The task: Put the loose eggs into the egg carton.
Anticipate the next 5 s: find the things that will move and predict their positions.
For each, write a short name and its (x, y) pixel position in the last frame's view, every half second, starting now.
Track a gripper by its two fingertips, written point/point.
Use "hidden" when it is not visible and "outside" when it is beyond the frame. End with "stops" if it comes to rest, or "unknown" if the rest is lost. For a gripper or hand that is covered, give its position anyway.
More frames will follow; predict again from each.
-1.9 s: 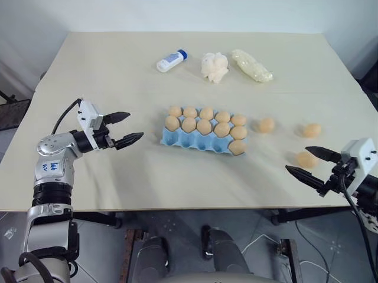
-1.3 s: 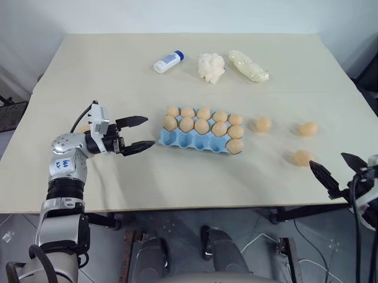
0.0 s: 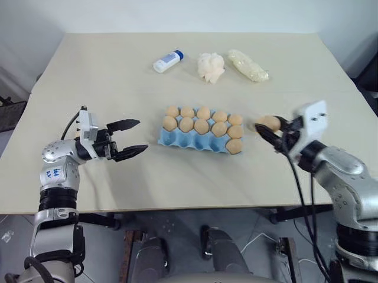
brown egg: (269, 123) (227, 135) (222, 142) (219, 142) (218, 142) (216, 141) (214, 141) (211, 141) (215, 142) (216, 142) (220, 144)
brown egg: hidden (311, 130) (313, 131) (309, 130) (308, 129) (305, 127) (306, 125) (301, 105) (218, 121) (198, 140) (202, 142)
brown egg: (263, 124) (266, 125) hidden (263, 124) (263, 124) (260, 123) (258, 122) (256, 121) (260, 123) (260, 123) (265, 125)
brown egg: (84, 133) hidden hidden hidden (83, 134) (80, 136) (77, 137) (75, 139) (80, 136) (82, 135) (87, 133)
left gripper: (140, 121)/(148, 146) (140, 122)/(148, 147) (139, 121)/(148, 146) (139, 119)/(148, 144) (140, 119)/(149, 144) (139, 129)/(148, 154) (138, 133)/(148, 158) (136, 134)/(146, 160) stops
right gripper: (255, 124)/(273, 116) (215, 137)/(230, 127) (218, 134)/(238, 118) (286, 150)/(310, 135) (306, 137)/(333, 128) (302, 120)/(330, 116) (289, 123)/(311, 116) (286, 105)/(308, 99) (208, 127)/(226, 114) (185, 141)/(201, 122) (231, 140)/(248, 120)

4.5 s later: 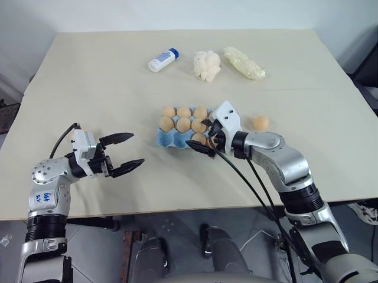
brown egg: (260, 123) (265, 125) (265, 125) (263, 124) (263, 123) (261, 119) (230, 116) (190, 126) (179, 138) (181, 140) (182, 140)
left gripper: (134, 134)/(145, 159) (135, 133)/(145, 158) (133, 132)/(144, 156) (131, 132)/(142, 156) (130, 133)/(142, 156) (130, 133)/(142, 156) (126, 134)/(139, 157) (117, 136)/(133, 157) (113, 134)/(132, 155) (99, 120)/(124, 136) (68, 125)/(101, 125)
right gripper: (185, 141)/(201, 122) (231, 140)/(248, 120) (271, 154)/(290, 136) (269, 131)/(291, 120) (256, 125)/(278, 119) (252, 121)/(272, 116) (221, 122)/(239, 112) (183, 133)/(198, 121) (169, 141)/(184, 121) (211, 140)/(223, 115) (250, 143)/(253, 116)

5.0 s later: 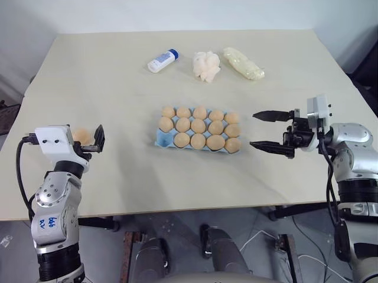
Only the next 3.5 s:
brown egg: (81, 137) (83, 136) (85, 135) (87, 129) (114, 117) (144, 120) (161, 130) (168, 137)
left gripper: (68, 125)/(101, 125) (60, 141)/(88, 143) (70, 132)/(96, 132) (77, 123)/(98, 123) (114, 107)/(129, 111) (151, 109)/(162, 118) (169, 120)/(178, 133) (169, 110)/(181, 128)
right gripper: (250, 143)/(253, 116) (250, 129)/(253, 101) (249, 138)/(252, 110) (248, 144)/(250, 117) (243, 155)/(245, 127) (237, 162)/(240, 136) stops

